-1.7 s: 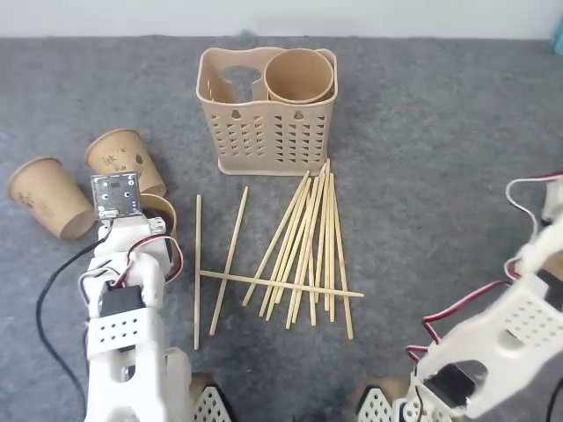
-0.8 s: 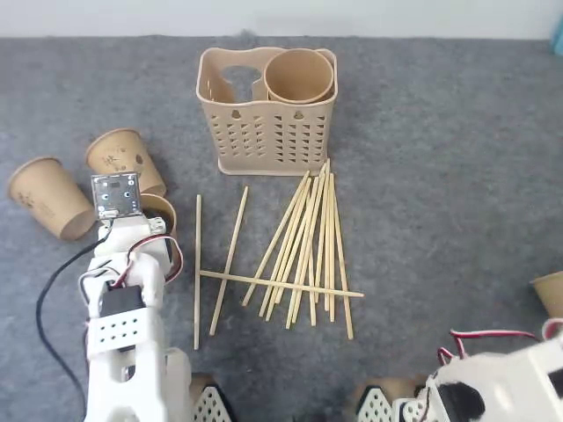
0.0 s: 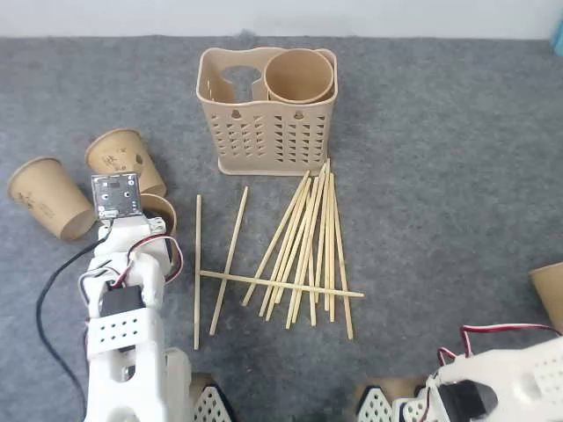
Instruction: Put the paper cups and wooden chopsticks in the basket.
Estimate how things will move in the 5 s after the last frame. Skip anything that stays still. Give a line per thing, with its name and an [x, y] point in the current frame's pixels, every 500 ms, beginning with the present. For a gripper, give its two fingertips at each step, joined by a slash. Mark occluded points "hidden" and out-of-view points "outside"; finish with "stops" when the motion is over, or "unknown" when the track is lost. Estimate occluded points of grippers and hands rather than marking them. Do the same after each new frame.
brown paper cup: [560, 297] [559, 297] [560, 299] [561, 304] [561, 304] [561, 302] [537, 295] [496, 268] [464, 192] [464, 182] [464, 172]

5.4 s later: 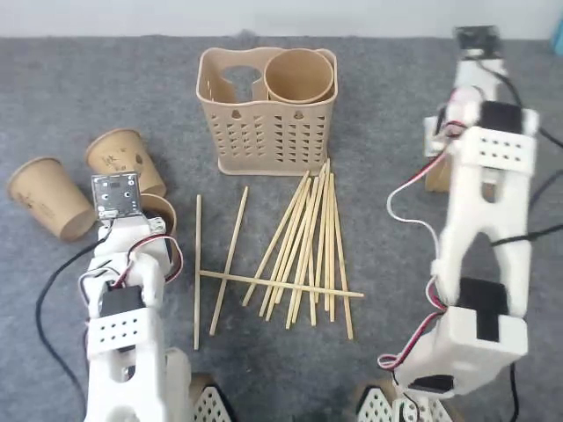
brown paper cup: [464, 164] [493, 166] [523, 168] [547, 169] [561, 169] [561, 163] [561, 166] [561, 162] [561, 160] stops
left gripper: [156, 225]/[135, 227] [156, 225]/[135, 227] [156, 225]/[135, 227] [156, 225]/[135, 227] [156, 225]/[135, 227] [156, 225]/[135, 227] [156, 225]/[135, 227] [161, 222]/[133, 226] [163, 219]/[132, 225] [146, 214]/[117, 220] [125, 208]/[99, 215]
right gripper: [449, 138]/[472, 141] [485, 149]/[506, 154] [522, 160]/[540, 167] [544, 167]/[560, 175] outside outside outside outside outside outside outside

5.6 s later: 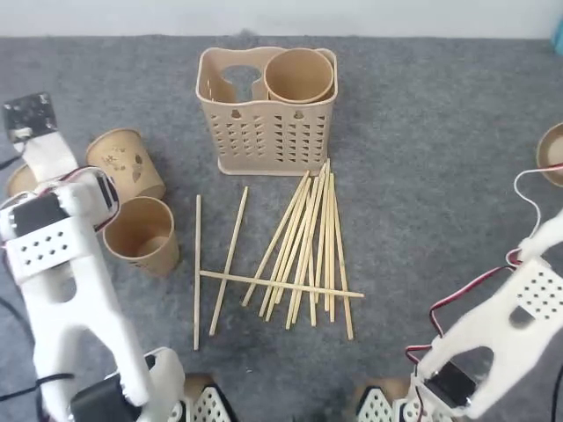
brown paper cup: [560, 154] [468, 117] [375, 80] [325, 75] [311, 77] [309, 56] [306, 59] [302, 71] [299, 77] stops
brown paper cup: [142, 236] [138, 231] [133, 226] [133, 225] [134, 226] [135, 226] [136, 226] [136, 226] [136, 226] [141, 227] [130, 202]
left gripper: [99, 200]/[77, 209] [110, 215]/[88, 224] [120, 229]/[98, 238] [125, 238]/[106, 246] [124, 243]/[110, 249] [123, 244]/[112, 249] [123, 244]/[113, 248] [123, 244]/[113, 248] [123, 244]/[113, 248] [125, 243]/[116, 247] [111, 220]/[102, 224]
right gripper: outside outside [375, 73]/[384, 73] [360, 81]/[369, 81] [344, 84]/[352, 83] [341, 66]/[350, 65] [336, 68]/[345, 67] [353, 57]/[375, 66] [411, 52]/[449, 67] [479, 150]/[507, 159] [470, 226]/[488, 232]

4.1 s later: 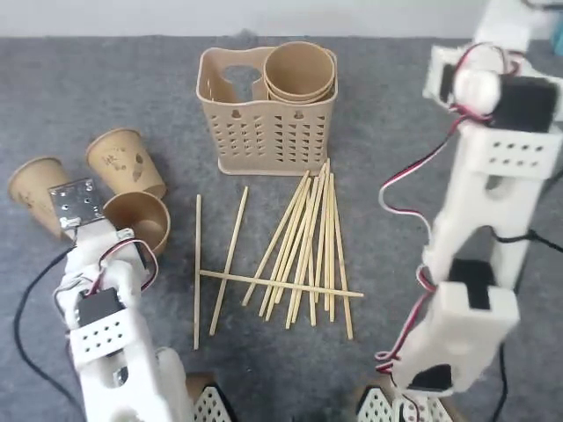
brown paper cup: [136, 226] [142, 227] [127, 196] [168, 139] [235, 63] [279, 34] [297, 56] [299, 71] stops
left gripper: [123, 244]/[113, 248] [126, 243]/[117, 246] [107, 214]/[98, 218] [143, 154]/[134, 157] [204, 71]/[196, 73] [248, 37]/[240, 38] [278, 29]/[251, 43] [191, 26]/[152, 54] [89, 58]/[59, 81] [87, 110]/[68, 120] [104, 135]/[88, 144]
right gripper: [442, 70]/[478, 79] [488, 170]/[514, 178] [466, 240]/[481, 245] [457, 268]/[468, 271] stops

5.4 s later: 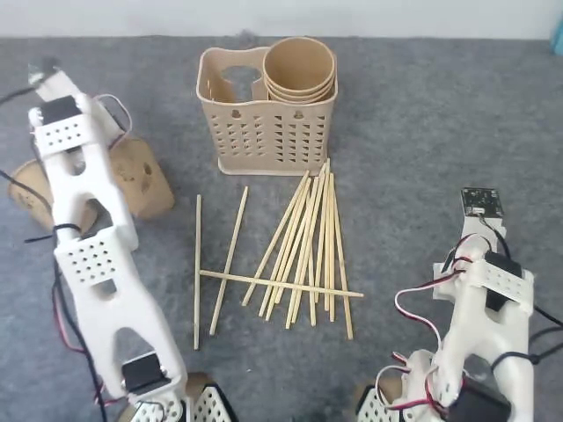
brown paper cup: [135, 178] [150, 197] [162, 210] [164, 228] [162, 229] [161, 229] [158, 231] [139, 181] [187, 130] [235, 79] [283, 28]
left gripper: [117, 156]/[103, 163] [140, 181]/[122, 186] [157, 199]/[136, 202] [165, 219]/[143, 221] [155, 226]/[129, 229] [144, 233]/[114, 239] [140, 233]/[130, 235] [117, 184]/[107, 187] [163, 135]/[154, 137] [210, 86]/[201, 88] [256, 37]/[247, 38]

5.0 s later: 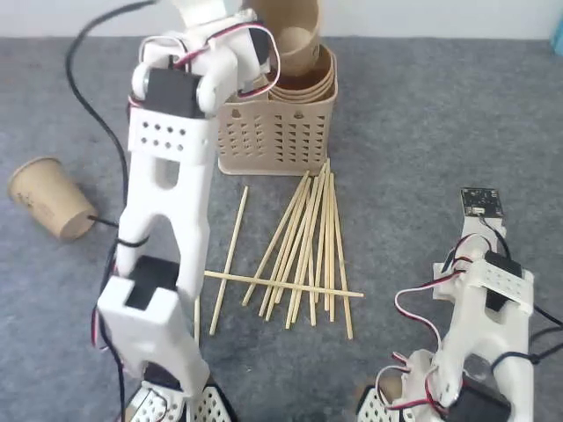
brown paper cup: [283, 28] [285, 49] [298, 67] stops
brown paper cup: [51, 197] [51, 197] [51, 197] [51, 197] [51, 197] [60, 208] [71, 224] [82, 242] [90, 251] [94, 251] [96, 251]
left gripper: [256, 37]/[247, 38] [251, 44]/[234, 50] [194, 41]/[148, 64] [35, 95]/[6, 116] [19, 162]/[3, 174] [42, 184]/[24, 197] [53, 199]/[35, 212] [62, 217]/[42, 231] [65, 227]/[44, 241] [74, 236]/[50, 250] [90, 251]/[62, 265]

